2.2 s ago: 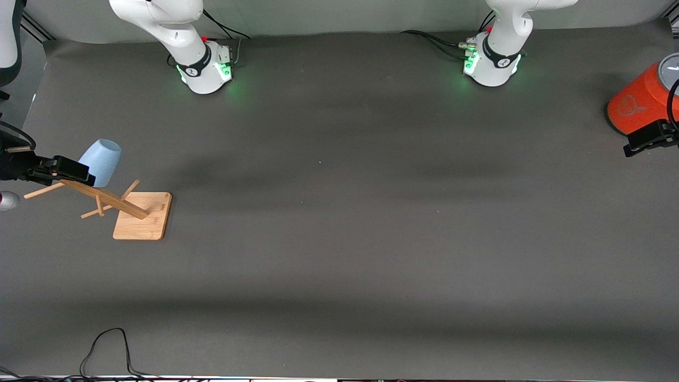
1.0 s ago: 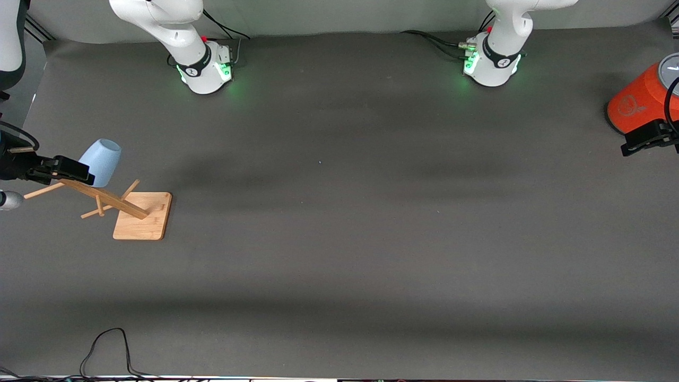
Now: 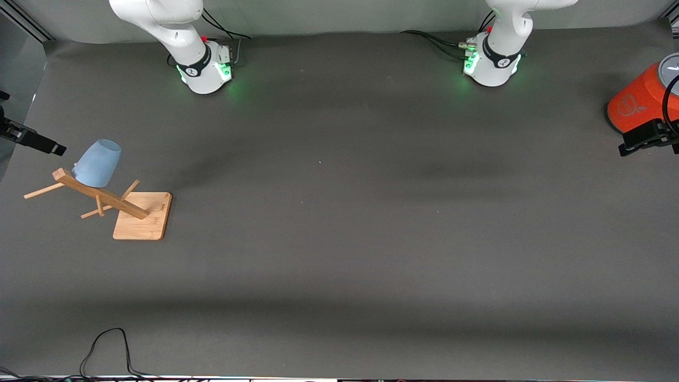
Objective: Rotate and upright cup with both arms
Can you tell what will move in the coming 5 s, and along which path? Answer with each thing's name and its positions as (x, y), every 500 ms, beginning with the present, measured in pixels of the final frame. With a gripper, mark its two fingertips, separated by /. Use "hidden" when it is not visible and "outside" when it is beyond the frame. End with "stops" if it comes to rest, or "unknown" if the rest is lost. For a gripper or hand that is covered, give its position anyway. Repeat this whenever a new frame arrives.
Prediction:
light blue cup: (99, 162) (99, 162) (101, 164) (100, 165) (100, 165) (111, 155) (128, 140) (156, 127) (231, 126) (307, 151) (351, 166)
robot's left gripper: (623, 152)/(673, 150) (621, 152)/(670, 150) (620, 152)/(667, 150) (621, 152)/(669, 150) (622, 153)/(670, 151) (620, 153)/(668, 152) (617, 154)/(665, 153) (614, 155)/(661, 154) (607, 153)/(655, 152) (599, 160)/(647, 160) (595, 166)/(642, 166)
robot's right gripper: (32, 137)/(63, 151) (53, 140)/(75, 163) (82, 156)/(99, 178) (93, 159)/(110, 181) (95, 161)/(108, 179) (94, 158)/(108, 176) (107, 141)/(121, 160) (149, 120)/(162, 142) (227, 117)/(236, 142) (308, 140)/(310, 166) (347, 157)/(346, 180)

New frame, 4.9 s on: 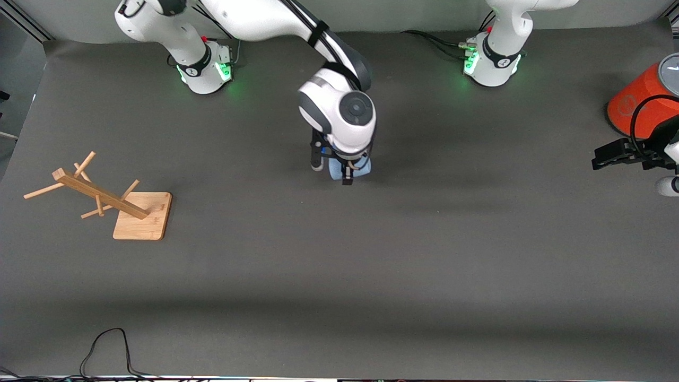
light blue cup: (350, 166) (355, 169) (360, 172) (363, 177) (364, 185) (366, 194) (369, 203) hidden hidden hidden (386, 217)
robot's left gripper: (595, 165)/(642, 165) (594, 167)/(641, 167) (593, 167)/(639, 167) (587, 166)/(633, 167) (567, 165)/(613, 167) (538, 165)/(583, 165) (451, 160)/(493, 155) (383, 171)/(420, 160) (370, 217)/(402, 206) (361, 234)/(389, 223) (365, 222)/(391, 212)
robot's right gripper: (345, 155)/(344, 178) (355, 163)/(354, 184) (357, 164)/(357, 185) (357, 165)/(356, 190) (360, 156)/(359, 183) (324, 129)/(334, 159) (248, 132)/(276, 156) (143, 143)/(178, 159) (82, 155)/(117, 164) (61, 159)/(97, 166) (64, 159)/(99, 165)

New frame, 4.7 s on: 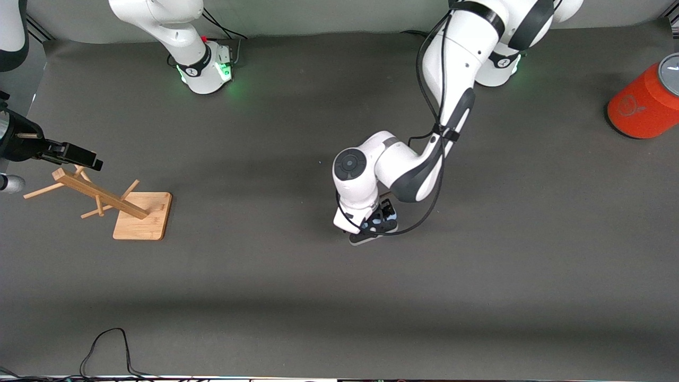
light blue cup: (378, 216) (394, 217) (390, 222) hidden hidden (331, 199) stops
robot's left gripper: (356, 230)/(383, 220) (377, 219)/(398, 211) (384, 215)/(392, 212) (362, 201)/(363, 201) (337, 196)/(339, 196) (340, 193)/(342, 193) (333, 194)/(352, 191) (327, 206)/(358, 200) (403, 231)/(439, 228) (528, 223)/(573, 223) (597, 191)/(644, 190)

